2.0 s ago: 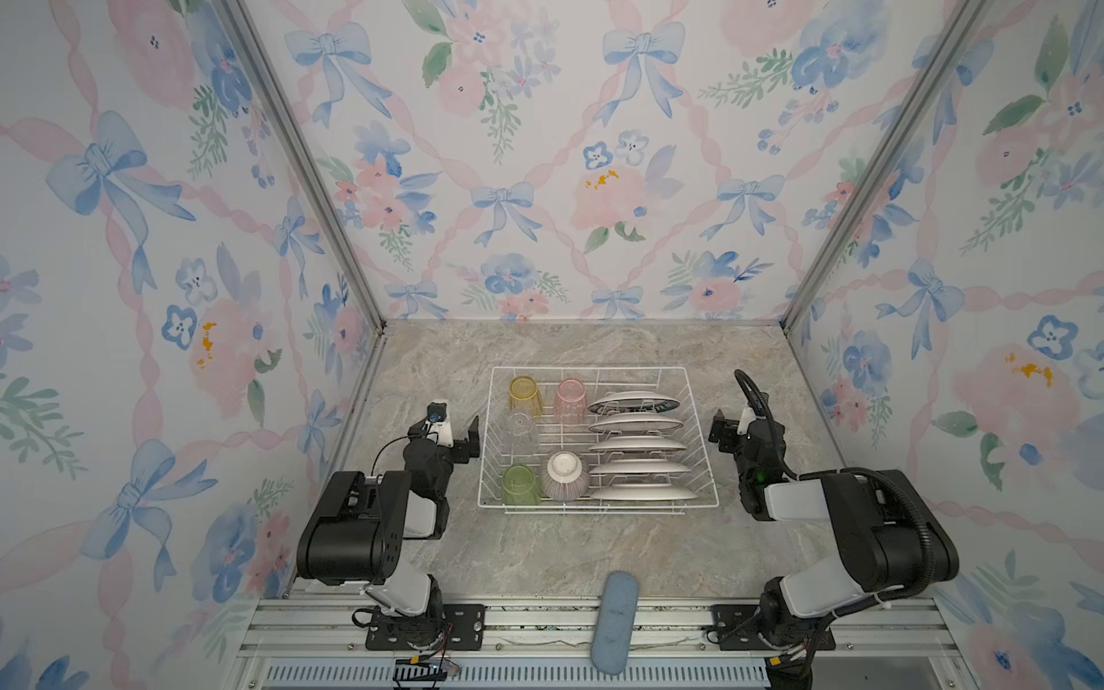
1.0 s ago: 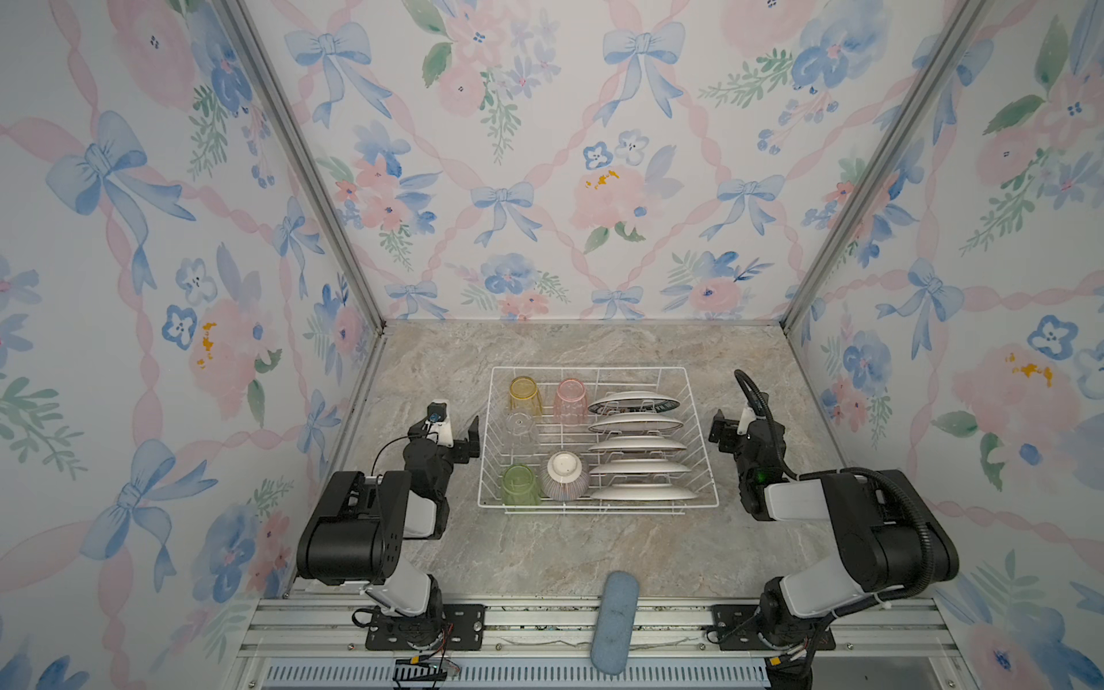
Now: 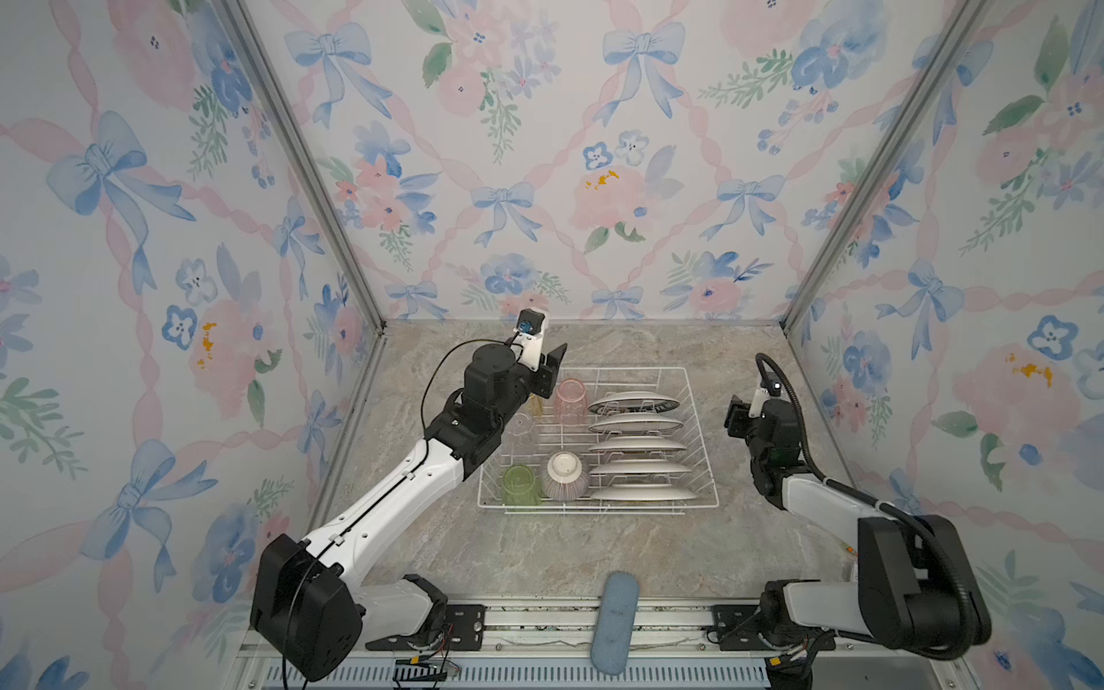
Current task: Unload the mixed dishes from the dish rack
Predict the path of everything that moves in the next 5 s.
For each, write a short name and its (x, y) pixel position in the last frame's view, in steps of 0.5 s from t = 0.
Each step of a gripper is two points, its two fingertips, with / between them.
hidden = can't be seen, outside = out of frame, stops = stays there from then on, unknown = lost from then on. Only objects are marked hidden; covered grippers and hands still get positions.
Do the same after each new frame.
green-rimmed white plate: (635, 405) (635, 405) (635, 405) (635, 405) (635, 405) (635, 405) (633, 400) (633, 399) (633, 398) (638, 390) (647, 357)
robot's left gripper: (539, 335)/(563, 345) (598, 348)/(607, 357) (632, 358)/(640, 374) (641, 369)/(647, 388) (644, 385)/(648, 400) (641, 390)/(642, 400) (635, 380)/(635, 381) (634, 375)/(635, 376) (634, 374)/(635, 375) (637, 362)/(637, 363) (637, 331)/(637, 332)

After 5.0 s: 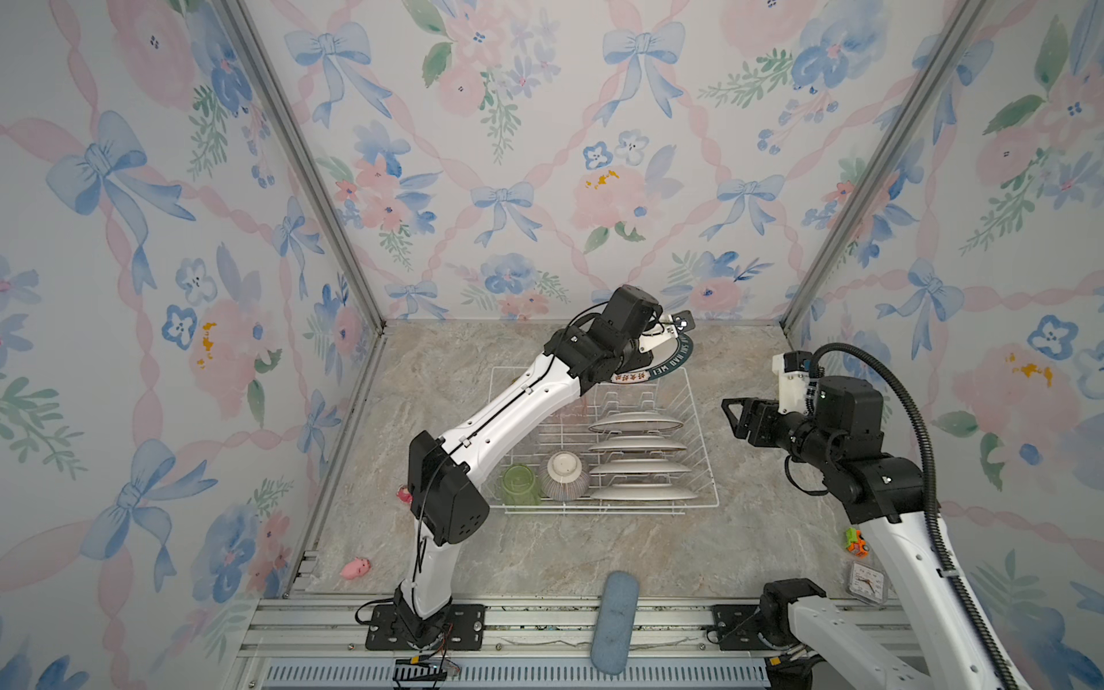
green-rimmed white plate: (647, 357) (654, 343) (666, 350) (677, 357) (682, 363) (697, 372) (751, 393) (760, 410) (743, 413) stops
robot's left gripper: (637, 331)/(637, 332) (626, 300)/(627, 301) (633, 307)/(634, 308) (648, 323)/(648, 324) (653, 322)/(654, 323) (628, 337)/(641, 349) (613, 385)/(627, 398) (604, 397)/(616, 407) (610, 398)/(619, 407) (614, 406)/(624, 417) (612, 404)/(626, 420)
robot's right gripper: (724, 403)/(755, 405) (715, 397)/(736, 402) (710, 386)/(718, 388) (717, 368)/(718, 369) (714, 373)/(715, 373) (732, 378)/(733, 378) (792, 406)/(794, 407) (782, 429)/(783, 431) (764, 428)/(766, 431) (756, 431)/(761, 437) (758, 435)/(768, 447)

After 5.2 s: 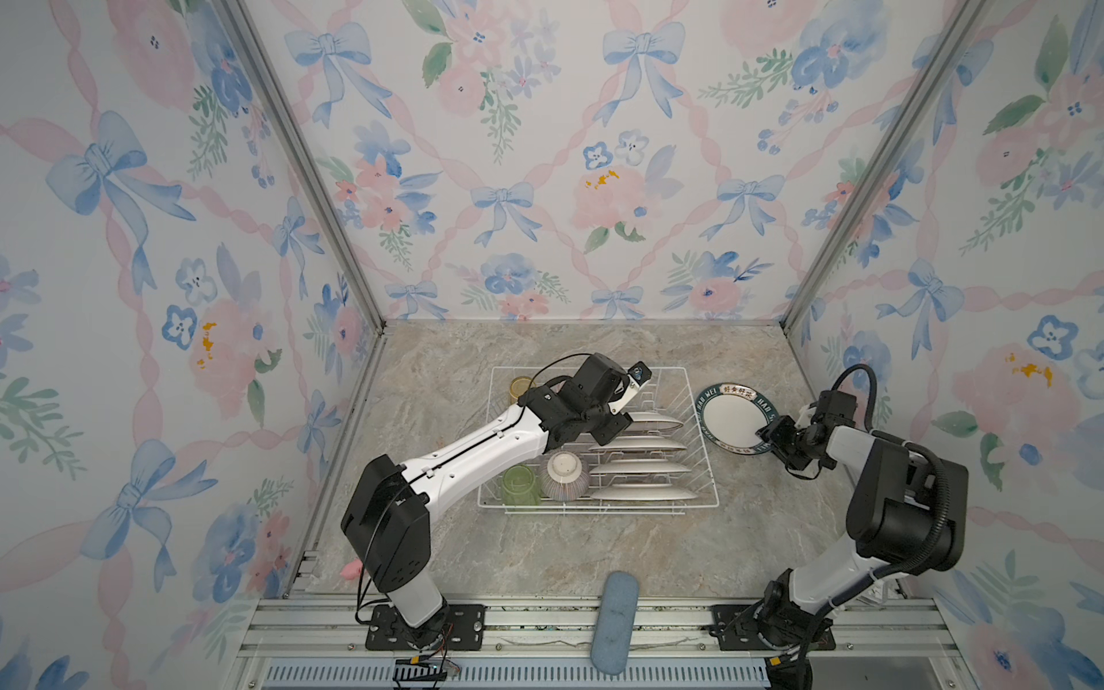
white plate with red characters: (637, 424) (637, 424) (637, 424) (637, 423) (638, 421) (638, 417) (639, 416) (644, 404) (653, 382) (659, 364) (673, 370)
robot's left gripper: (608, 399)/(626, 422) (617, 389)/(636, 419) (630, 390)/(645, 419) (629, 393)/(639, 417) (632, 396)/(636, 405) (629, 398)/(629, 399) (629, 397)/(629, 398) (629, 382)/(629, 383) (633, 359)/(634, 360) (631, 349)/(632, 350) (645, 355)/(646, 356)
robot's right gripper: (758, 433)/(773, 450) (781, 417)/(802, 435) (787, 408)/(810, 427) (786, 407)/(809, 426) (785, 407)/(808, 425) (784, 406)/(807, 425) (784, 406)/(807, 424) (777, 403)/(800, 420) (741, 393)/(760, 402) (706, 399)/(716, 400) (704, 390)/(709, 390)

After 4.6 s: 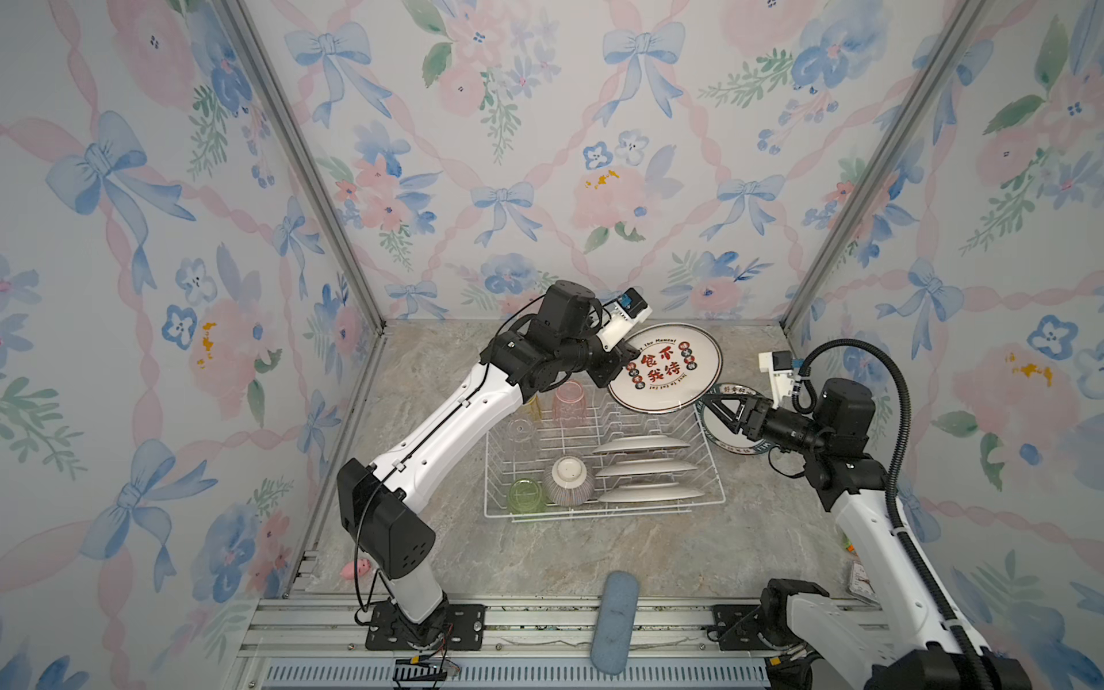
white plate with red characters: (664, 367) (676, 370) (681, 374) (687, 374) (725, 375) (760, 385) (760, 399) (754, 408) (747, 416) stops
robot's left gripper: (635, 351)/(635, 352) (646, 354)/(647, 355) (650, 354)/(651, 355) (639, 350)/(656, 370) (597, 379)/(620, 400) (578, 384)/(602, 403) (603, 397)/(623, 419) stops
robot's right gripper: (704, 398)/(713, 398) (704, 389)/(707, 388) (705, 388)/(706, 387) (705, 391)/(706, 391) (751, 390)/(753, 391) (784, 406)/(786, 408) (775, 418)/(776, 421) (761, 426)/(762, 429) (757, 428)/(760, 435) (757, 435)/(765, 450) (754, 439)/(767, 457)

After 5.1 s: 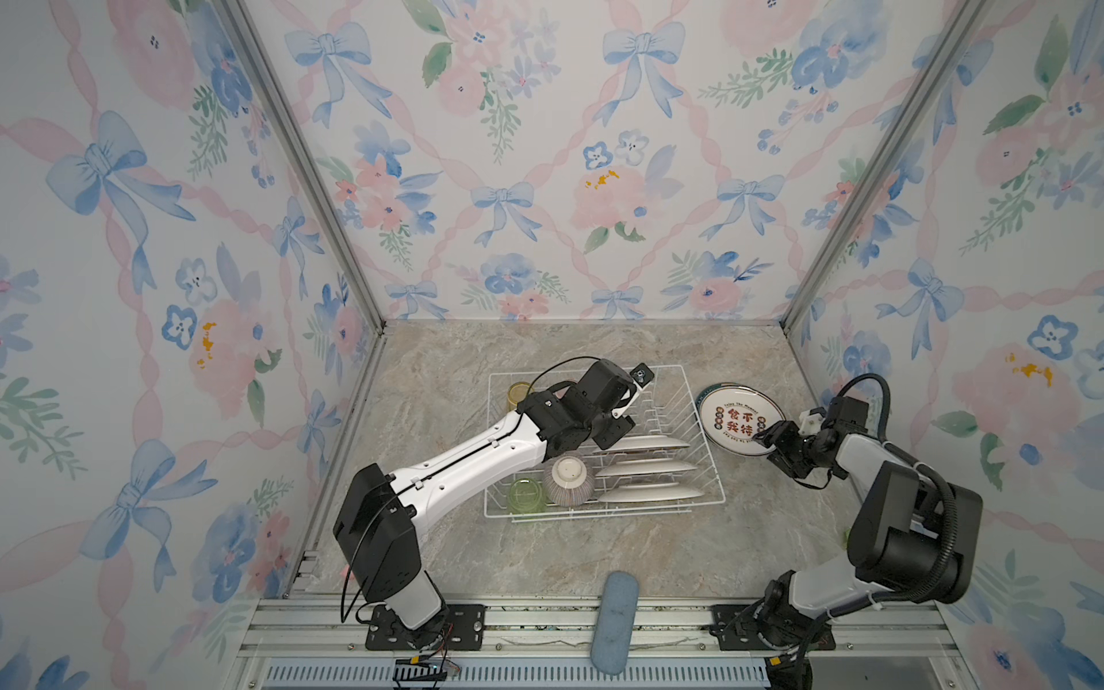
robot's left gripper: (605, 399)/(625, 422) (614, 410)/(632, 434) (642, 426)/(657, 453) (642, 429)/(654, 453) (642, 422)/(650, 442) (644, 418)/(650, 435) (642, 415)/(645, 427) (642, 416)/(644, 424) (640, 416)/(640, 418) stops
robot's right gripper: (753, 437)/(767, 456) (753, 433)/(772, 452) (758, 421)/(780, 440) stops

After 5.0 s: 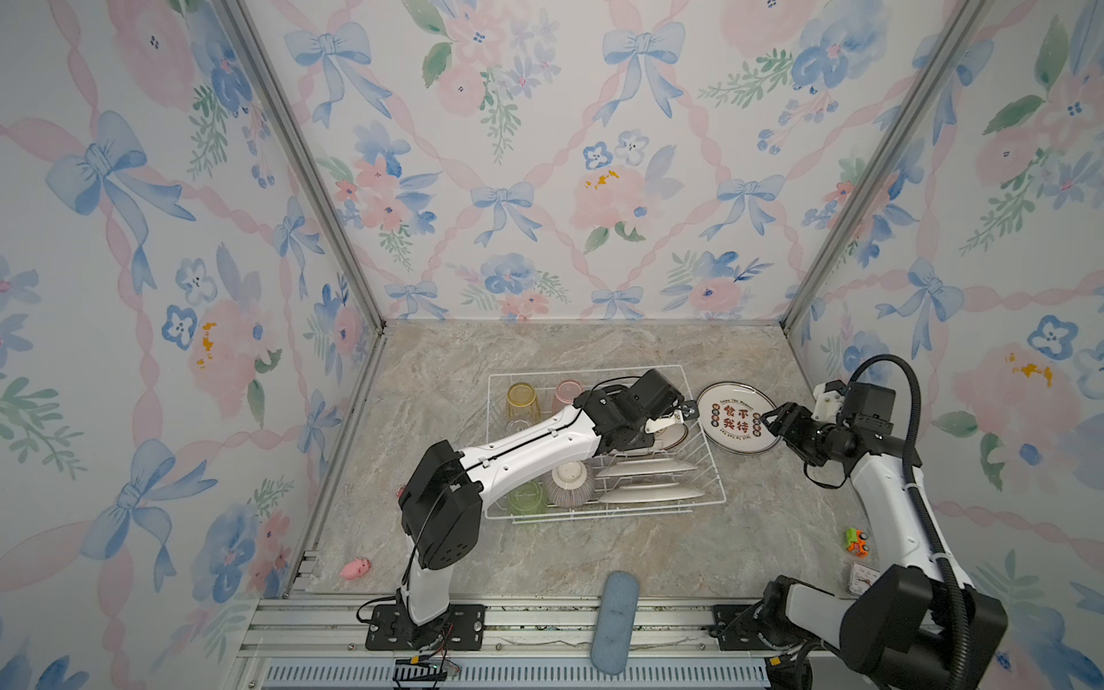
plate with orange sunburst: (642, 440) (645, 412) (643, 394) (648, 383) (655, 386) (661, 392) (664, 393) (669, 388) (705, 382) (766, 393) (762, 414)
robot's left gripper: (636, 414)/(636, 415) (637, 386)/(637, 387) (625, 364)/(625, 365) (626, 354)/(627, 355) (631, 357)/(632, 358) (636, 362)/(636, 362) (636, 360)/(637, 361) (622, 356)/(638, 370) (581, 388)/(600, 403) (583, 410)/(602, 426) (587, 413)/(605, 428)
robot's right gripper: (762, 418)/(783, 436) (759, 414)/(781, 432) (746, 400)/(764, 411) (708, 399)/(715, 402) (691, 399)/(696, 400) (686, 397)/(689, 396) (688, 398)/(688, 397) (688, 398)/(689, 398) (734, 390)/(735, 391) (785, 408)/(787, 410) (782, 429)/(783, 431)

